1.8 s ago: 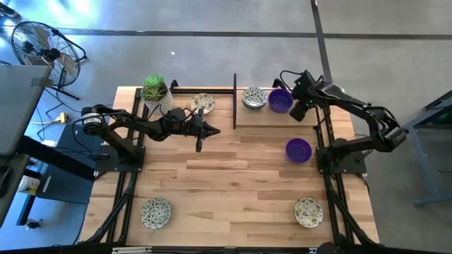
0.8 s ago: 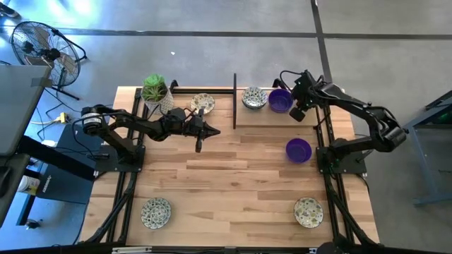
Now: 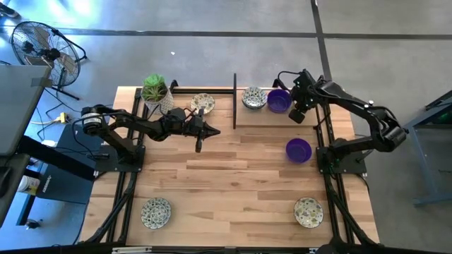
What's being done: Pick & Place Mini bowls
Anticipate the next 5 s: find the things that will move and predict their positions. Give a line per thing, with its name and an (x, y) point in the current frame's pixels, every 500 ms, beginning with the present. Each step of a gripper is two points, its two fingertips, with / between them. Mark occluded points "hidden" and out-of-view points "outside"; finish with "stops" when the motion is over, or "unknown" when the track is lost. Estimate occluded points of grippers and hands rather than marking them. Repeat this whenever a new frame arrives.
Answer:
cream floral mini bowl: (309, 212) (309, 212) (309, 212) (309, 212) (309, 212) (309, 212) (309, 212) (309, 212) (309, 212) (294, 203) (271, 173)
robot's right gripper: (298, 107)/(298, 107) (298, 109)/(299, 107) (301, 109)/(303, 106) (285, 105)/(287, 102) (272, 117)/(272, 117) (280, 150)/(280, 149) (298, 183)/(299, 176) (306, 201)/(307, 195) (303, 202)/(303, 197) (298, 200)/(298, 199) (269, 160)/(269, 159)

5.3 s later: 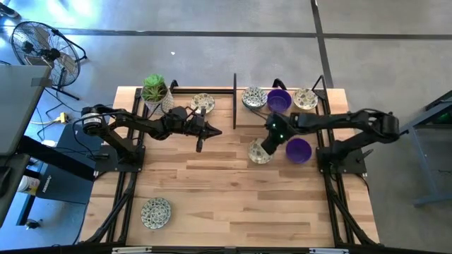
cream floral mini bowl: (261, 151) (265, 147) (264, 147) (264, 147) (264, 147) (264, 146) (265, 145) (266, 144) (266, 143) hidden hidden
robot's right gripper: (266, 144)/(266, 144) (270, 140)/(270, 139) (269, 133)/(273, 129) (268, 152)/(271, 143) (264, 160)/(265, 152) (264, 158)/(264, 155) (263, 155)/(263, 155) (264, 158)/(265, 154) (265, 156)/(265, 155) (272, 138)/(272, 138) (295, 105)/(295, 104)

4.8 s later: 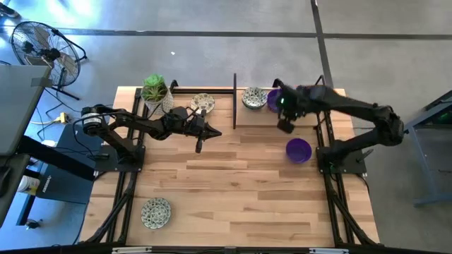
robot's right gripper: (287, 113)/(287, 112) (298, 103)/(298, 102) (301, 102)/(301, 101) (300, 102)/(300, 102) (300, 106)/(301, 106) stops

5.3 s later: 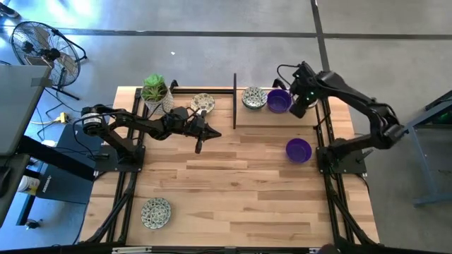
green and white patterned mini bowl: (156, 213) (156, 213) (156, 213) (156, 213) (156, 213) (156, 213) (156, 214) (163, 213) (198, 187) (228, 157) (230, 160)
robot's left gripper: (221, 135)/(221, 135) (220, 136)/(220, 136) (214, 144)/(214, 144) (197, 166)/(197, 167) (175, 181)/(176, 186) (158, 193)/(159, 198) (156, 197)/(157, 203) (161, 207)/(161, 208) (195, 177)/(195, 178) (226, 152)/(226, 152) (222, 155)/(222, 155)
robot's right gripper: (300, 103)/(301, 102) (273, 108)/(273, 108) (267, 121)/(267, 121) (265, 132)/(265, 132) (265, 140)/(265, 140) (265, 143)/(265, 143) stops

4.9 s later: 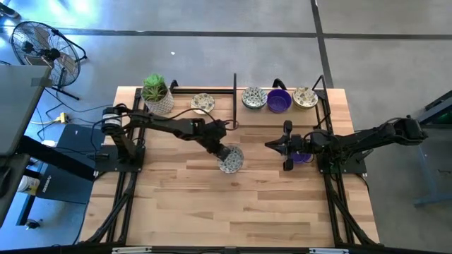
robot's left gripper: (224, 154)/(225, 154) (220, 155)/(222, 156) (220, 155)/(222, 157) (217, 155)/(221, 159) (213, 148)/(213, 149) (209, 144)/(209, 144) stops
robot's right gripper: (265, 144)/(265, 144) (265, 144)/(265, 144) (265, 144)/(265, 144) (265, 144)/(265, 144) (264, 145)/(264, 145) (255, 151)/(255, 150) (247, 161)/(248, 156) (240, 170)/(239, 162) (238, 174)/(236, 168) (239, 173)/(237, 168) (236, 169)/(236, 168)

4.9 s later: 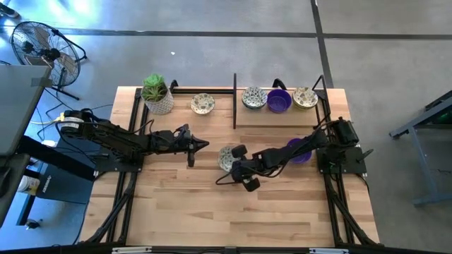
green and white patterned mini bowl: (231, 159) (238, 155) (246, 127) (254, 100) (255, 95) stops
robot's right gripper: (236, 170)/(236, 169) (242, 167)/(241, 167) (263, 132)/(264, 131) (260, 105)/(261, 103) (255, 103)/(255, 102) (255, 103)/(255, 102) (254, 104)/(254, 102) (253, 107)/(254, 102) (255, 105)/(256, 98) (255, 106)/(255, 105) (253, 105)/(253, 105)

